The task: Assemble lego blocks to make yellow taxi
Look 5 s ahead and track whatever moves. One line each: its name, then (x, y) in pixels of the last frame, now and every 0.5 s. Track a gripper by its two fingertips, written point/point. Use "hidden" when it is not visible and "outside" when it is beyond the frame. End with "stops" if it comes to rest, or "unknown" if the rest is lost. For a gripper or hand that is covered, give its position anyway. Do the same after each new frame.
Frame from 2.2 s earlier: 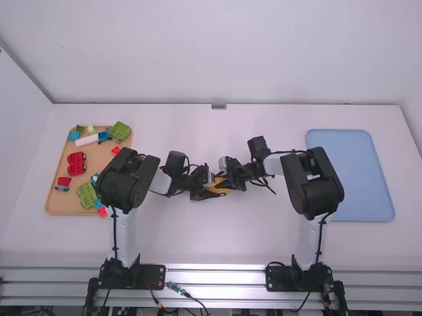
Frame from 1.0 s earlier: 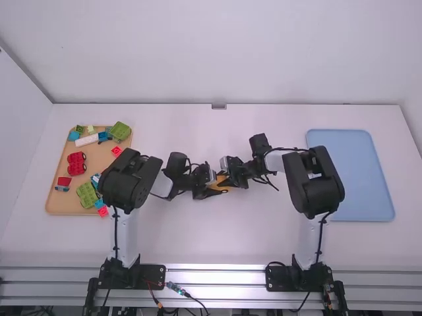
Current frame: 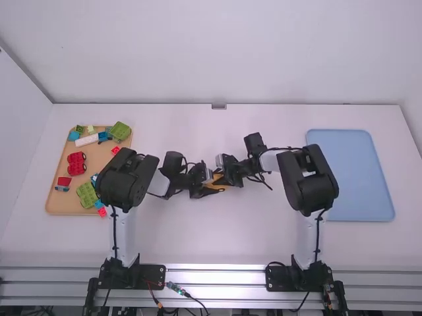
robot's left gripper: (216, 177)/(218, 190) (217, 176)/(219, 189) (217, 175)/(219, 188) (219, 178)/(220, 191) (218, 177)/(220, 190) (218, 177)/(220, 189) (218, 174)/(220, 187) (219, 176)/(221, 189) (219, 181)/(220, 194) (216, 177)/(218, 200) (193, 166)/(201, 191)
robot's right gripper: (213, 184)/(212, 177) (213, 183)/(212, 176) (214, 183)/(213, 176) (217, 185)/(216, 179) (215, 184)/(214, 177) (215, 184)/(214, 177) (217, 196)/(216, 174) (238, 198)/(236, 175) (238, 178)/(238, 178) (239, 191)/(239, 170) (223, 193)/(223, 170)

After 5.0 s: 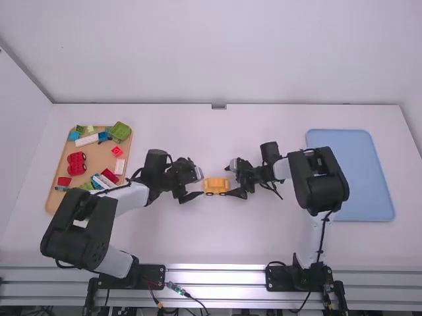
yellow lego car base with wheels: (216, 188) (216, 188) (216, 188) (216, 187) (256, 151) (329, 148) (330, 158) (331, 162) stops
yellow lego car roof: (217, 183) (216, 183) (217, 183) (217, 182) (257, 146) (332, 145) (334, 156) (335, 160) stops
robot's left gripper: (193, 166)/(201, 191) (180, 165)/(189, 188) (180, 164)/(189, 188) (180, 164)/(189, 188) (180, 164)/(189, 188) (177, 160)/(189, 181) (176, 161)/(189, 180) (172, 156)/(188, 173) (155, 146)/(177, 153) (148, 151)/(170, 155) (141, 191)/(156, 192)
robot's right gripper: (223, 193)/(223, 170) (212, 196)/(214, 174) (211, 192)/(212, 177) (212, 192)/(213, 179) (253, 153)/(261, 142) (325, 148)/(340, 143) (324, 158)/(338, 156) (317, 158)/(341, 156) (301, 134)/(329, 129) (279, 139)/(303, 132) (287, 159)/(304, 158)

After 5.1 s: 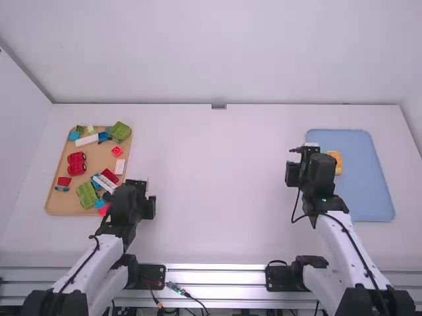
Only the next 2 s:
robot's left gripper: (141, 199)/(155, 200) (144, 202)/(148, 203) (142, 190)/(142, 190) (139, 184)/(139, 184) (137, 181)/(137, 181)
robot's right gripper: (288, 164)/(304, 163) (292, 191)/(297, 191) (295, 194)/(295, 194) (300, 186)/(300, 186) (303, 182)/(303, 182)

